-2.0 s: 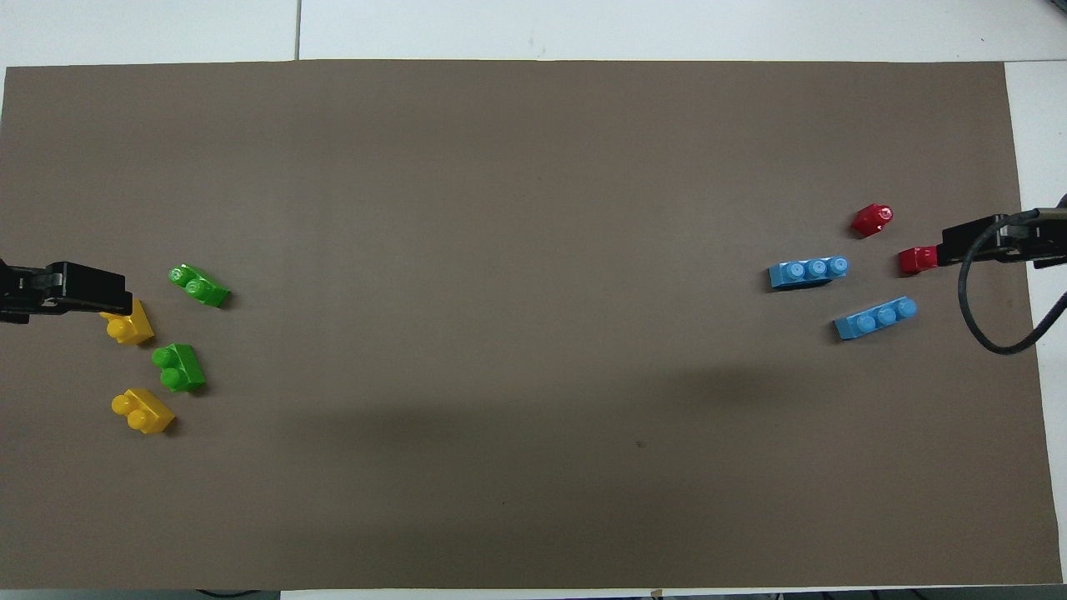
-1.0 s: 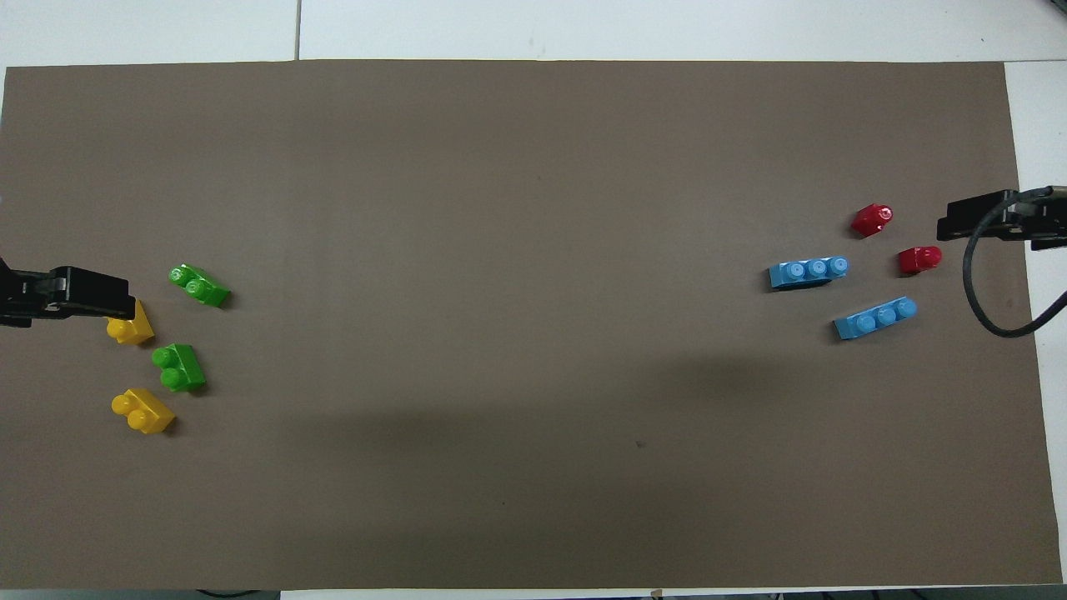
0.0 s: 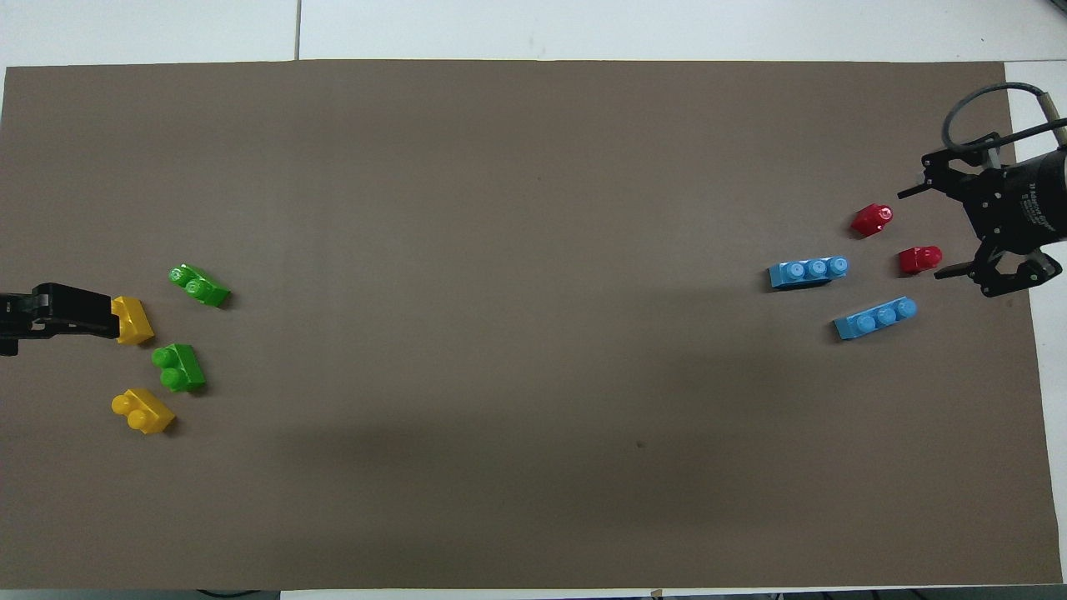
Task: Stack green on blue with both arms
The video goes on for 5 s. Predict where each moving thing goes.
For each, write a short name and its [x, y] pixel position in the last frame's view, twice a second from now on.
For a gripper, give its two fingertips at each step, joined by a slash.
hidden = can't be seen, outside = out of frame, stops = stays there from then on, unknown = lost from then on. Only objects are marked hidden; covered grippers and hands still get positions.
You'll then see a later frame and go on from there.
long blue brick: [809, 272] [809, 272] [809, 272] [809, 272] [809, 272] [809, 272] [809, 272] [809, 272] [804, 277] [750, 220] [630, 214]
robot's left gripper: [106, 326]/[11, 344] [118, 316]/[30, 352] [139, 305]/[65, 358] [151, 292]/[92, 345] [163, 275]/[113, 327] [172, 266]/[132, 320] [184, 266]/[148, 319] [188, 263]/[155, 315] [193, 258]/[163, 310] [199, 259]/[169, 310] [199, 261]/[175, 305]
robot's right gripper: [940, 268]/[906, 195] [909, 257]/[890, 185] [891, 261]/[873, 195] [868, 272]/[848, 211] [849, 279]/[831, 221] [838, 293]/[819, 237] [834, 300]/[815, 246] [838, 297]/[825, 252] [824, 283]/[818, 263] [770, 227]/[765, 204] [646, 222]/[643, 198]

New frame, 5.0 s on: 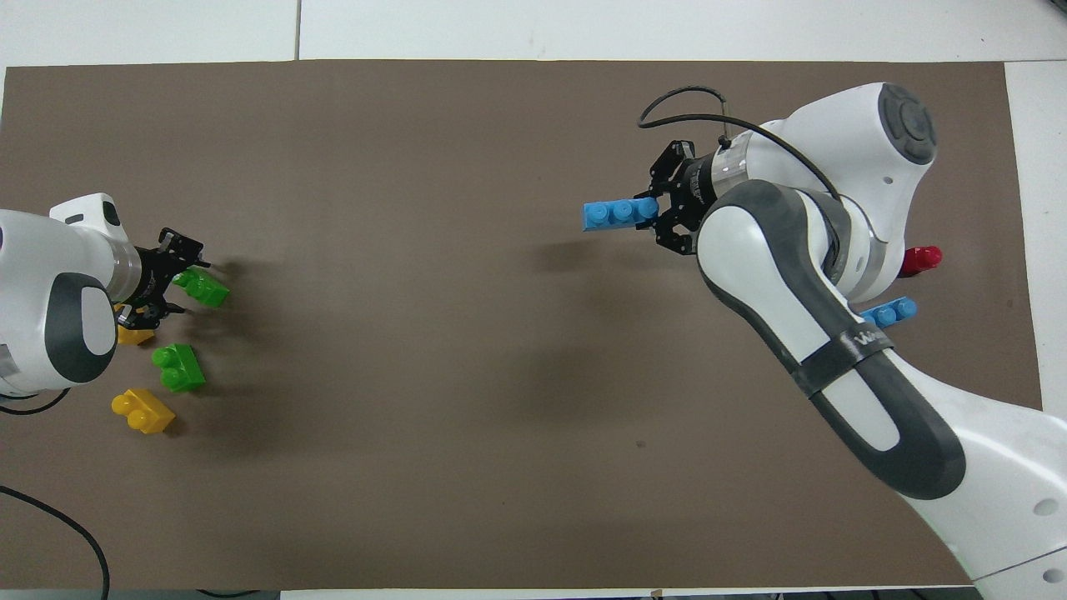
long blue brick: [620, 213] [563, 253] [552, 257] [545, 262] stops
green brick: [202, 287] [197, 291] [231, 267] [368, 275] [459, 298] [489, 289] [506, 275] [515, 267] hidden hidden hidden
robot's left gripper: [199, 262]/[176, 304] [195, 273]/[185, 292] [225, 249]/[217, 269] [363, 254]/[358, 276] [460, 288]/[458, 311] [475, 271]/[477, 296] [500, 265]/[502, 289] [506, 255]/[509, 277] [512, 256]/[515, 279] stops
robot's right gripper: [639, 225]/[637, 202] [587, 263]/[585, 240] [573, 268]/[573, 246] [566, 273]/[566, 252] [557, 277]/[558, 256] stops

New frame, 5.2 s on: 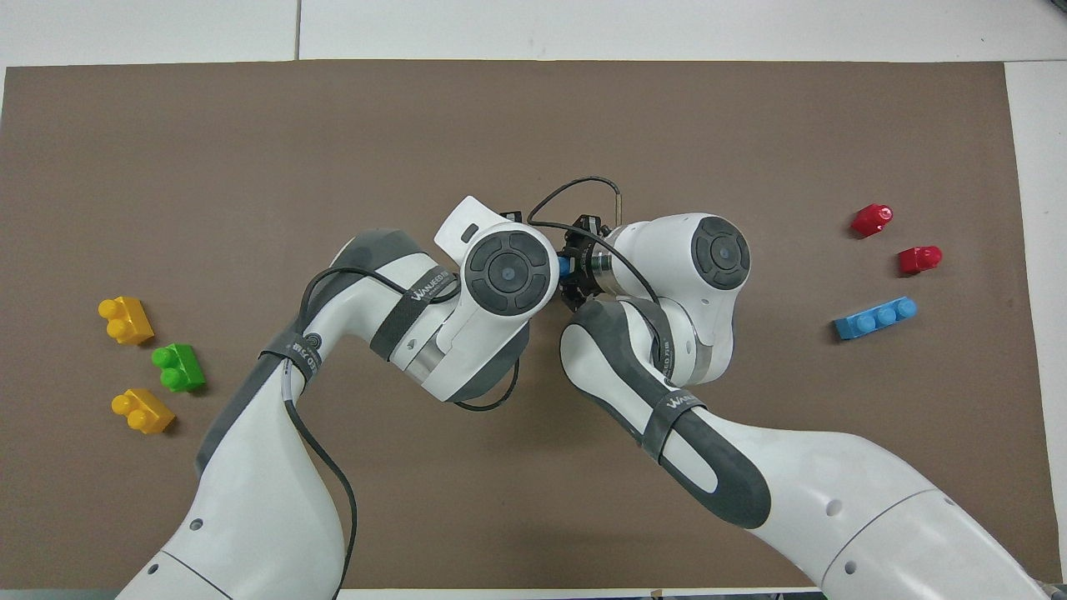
robot's left gripper: [515, 250]/[518, 272] [515, 250]/[517, 272] [502, 237]/[504, 278] [502, 220]/[506, 280] [476, 205]/[478, 270] [454, 210]/[452, 276] [412, 202]/[400, 269] [330, 205]/[294, 267] [262, 212]/[204, 260] [207, 238]/[131, 264] [174, 266]/[88, 275]
robot's right gripper: [558, 277]/[559, 256] [557, 277]/[559, 256] [558, 277]/[559, 256] [558, 277]/[560, 255] [571, 288]/[575, 242] [606, 269]/[606, 211] [733, 238]/[700, 178] [907, 246]/[841, 204] [1032, 284]/[942, 268] [1065, 289]/[969, 277] outside/[973, 248]

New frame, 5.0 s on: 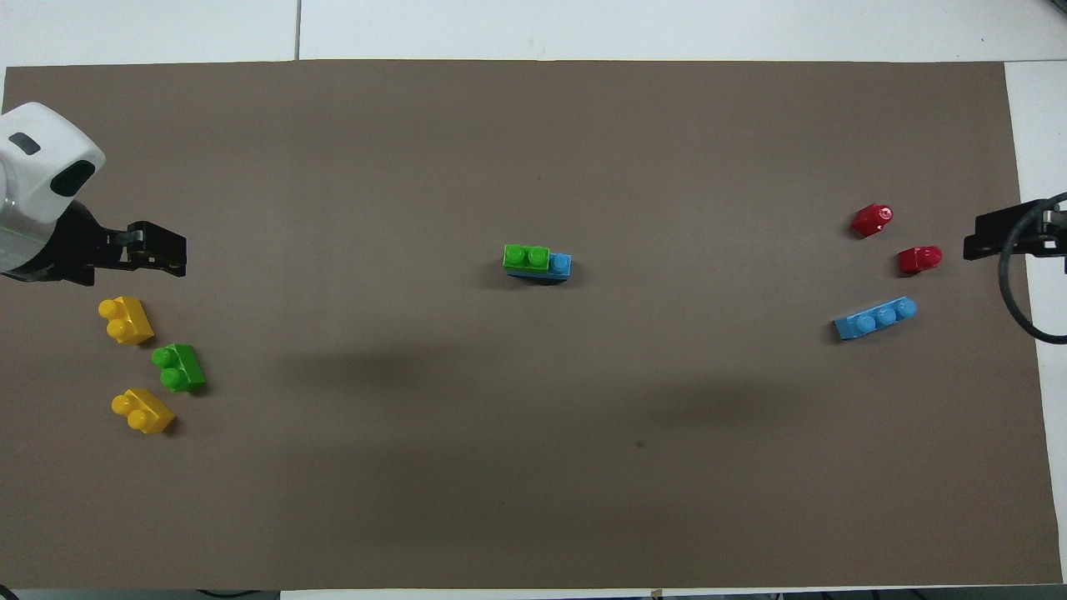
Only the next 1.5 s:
robot's left gripper: [176, 264]/[89, 274] [178, 278]/[93, 286] [157, 263]/[70, 274] [146, 260]/[58, 270]

